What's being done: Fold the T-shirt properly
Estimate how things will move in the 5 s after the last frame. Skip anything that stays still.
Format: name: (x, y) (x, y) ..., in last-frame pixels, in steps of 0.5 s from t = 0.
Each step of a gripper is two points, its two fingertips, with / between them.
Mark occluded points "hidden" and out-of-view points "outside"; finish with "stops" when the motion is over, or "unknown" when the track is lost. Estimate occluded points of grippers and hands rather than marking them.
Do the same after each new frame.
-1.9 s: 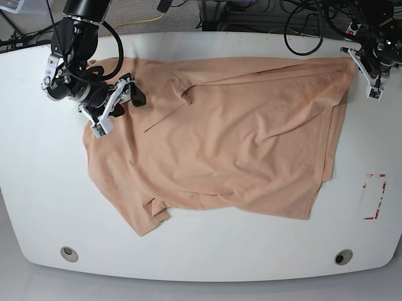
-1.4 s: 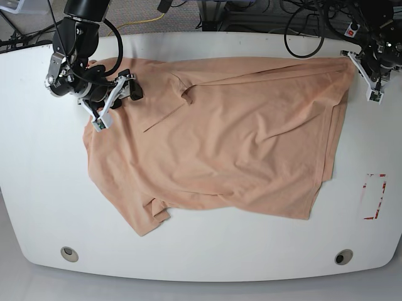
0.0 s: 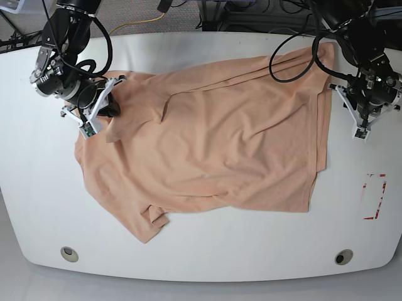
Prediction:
peach T-shirt: (207, 139) (207, 139) (207, 139) (207, 139) (207, 139) (207, 139) (206, 139) (205, 141) (200, 151) (193, 178) (201, 230)
robot's left gripper: (359, 111)/(353, 110) (337, 97)/(323, 91) (346, 84)/(333, 76) (344, 64)/(331, 55) (343, 51)/(331, 44) (330, 57)/(317, 50) (326, 59)/(315, 53) (316, 59)/(315, 58) (332, 102)/(331, 102) (343, 180)/(342, 179) (371, 251)/(370, 251)
robot's right gripper: (115, 115)/(115, 115) (118, 111)/(117, 111) (118, 110)/(118, 111) (118, 108)/(118, 108) (118, 107)/(118, 108) (118, 108)/(118, 108) (118, 108)/(118, 108) (118, 107)/(118, 108) (110, 127)/(110, 128) (79, 190)/(78, 191) (51, 263)/(50, 263)

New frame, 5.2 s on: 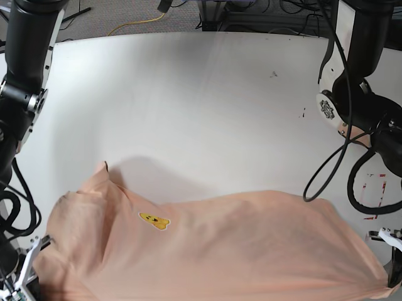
peach T-shirt: (204, 251) (220, 255) (250, 231) (283, 199) (295, 179) (299, 174) (304, 168) (311, 159) stops
robot's left gripper: (389, 280)/(388, 280) outside outside outside outside outside outside outside outside outside outside
robot's right gripper: (40, 295)/(40, 296) outside outside (54, 250)/(53, 251) (98, 182)/(96, 183) (183, 157)/(163, 176) (218, 152)/(202, 176) (226, 169)/(209, 192) (248, 161)/(234, 186) (240, 161)/(226, 186) (237, 162)/(229, 178)

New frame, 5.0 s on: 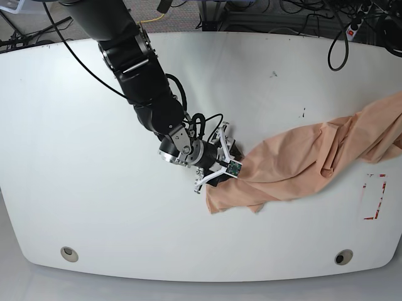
peach T-shirt: (312, 157) (312, 157) (301, 150) (255, 158) (216, 160) (216, 168) (222, 204) (245, 247) (254, 260) (223, 227) (221, 196)
robot's left gripper: outside outside outside outside (360, 194)/(358, 194) (369, 197)/(367, 197) (391, 249)/(389, 249) outside outside (399, 271)/(398, 271) (385, 182)/(383, 182)
robot's right gripper: (237, 162)/(229, 178) (242, 168)/(241, 169) (227, 162)/(226, 163) (147, 163)/(146, 163) (79, 160)/(78, 161) (85, 173)/(83, 174) (68, 240)/(67, 240) outside outside (64, 256)/(63, 256) (84, 179)/(83, 179)

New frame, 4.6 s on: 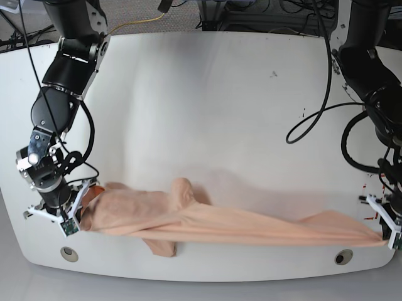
peach T-shirt: (217, 221) (222, 190) (228, 160) (228, 145) (222, 150) (221, 153) stops
robot's left gripper: (393, 254)/(391, 254) (386, 171)/(384, 171) (390, 122)/(388, 122) (389, 104)/(388, 104) (374, 144)/(373, 144) (362, 155)/(361, 154) (361, 157)/(350, 153) (372, 160)/(360, 156) (357, 141)/(346, 137) (353, 136)/(342, 133) (352, 137)/(341, 134)
robot's right gripper: (70, 236)/(69, 236) (84, 170)/(83, 171) (92, 117)/(91, 118) (105, 95)/(104, 95) (106, 110)/(105, 111) (105, 117)/(105, 117) (100, 120)/(72, 124) (119, 99)/(98, 101) (144, 93)/(127, 93) (150, 94)/(148, 93) (139, 97)/(139, 97)

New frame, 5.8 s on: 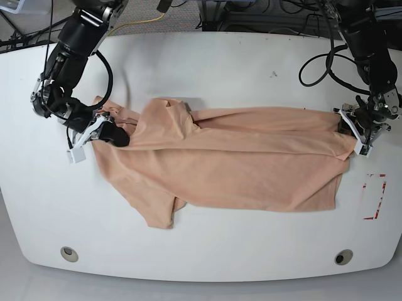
peach T-shirt: (221, 157) (223, 158) (222, 157) (221, 157) (221, 156) (220, 156) (224, 157) (224, 129) (214, 112) (210, 110) (210, 110)
robot's left gripper: (353, 137)/(341, 134) (352, 137)/(341, 134) (353, 137)/(342, 133) (359, 152)/(347, 148) (354, 152)/(338, 148) (367, 141)/(352, 138) (355, 137)/(350, 137) (369, 109)/(364, 108) (377, 83)/(373, 82) (373, 94)/(358, 89) (373, 123)/(356, 118)
robot's right gripper: (125, 141)/(125, 141) (123, 166)/(122, 166) (123, 169)/(117, 167) (97, 143)/(76, 142) (101, 115)/(78, 115) (107, 118)/(92, 118) (111, 117)/(110, 117) (99, 99)/(97, 100) (93, 71)/(91, 72) (93, 73)/(80, 77) (92, 97)/(74, 102)

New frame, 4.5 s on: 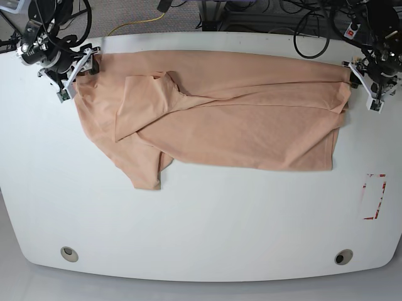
peach T-shirt: (210, 110) (210, 110) (210, 110) (210, 110) (210, 110) (210, 110) (210, 110) (211, 114) (215, 123) (215, 134) (217, 124)
robot's left gripper: (373, 94)/(358, 89) (373, 123)/(356, 118) (376, 137)/(359, 134) (376, 136)/(359, 133) (377, 140)/(360, 137) (363, 167)/(341, 164) (340, 168)/(321, 169) (328, 172)/(317, 172) (334, 180)/(333, 180) (343, 179)/(341, 179) (349, 148)/(348, 147)
robot's right gripper: (93, 73)/(80, 77) (92, 97)/(74, 102) (98, 150)/(79, 152) (118, 171)/(102, 173) (130, 167)/(115, 168) (128, 165)/(127, 165) (129, 165)/(128, 165) (128, 167)/(128, 167) (124, 181)/(124, 181) (109, 189)/(108, 190) (108, 161)/(108, 161)

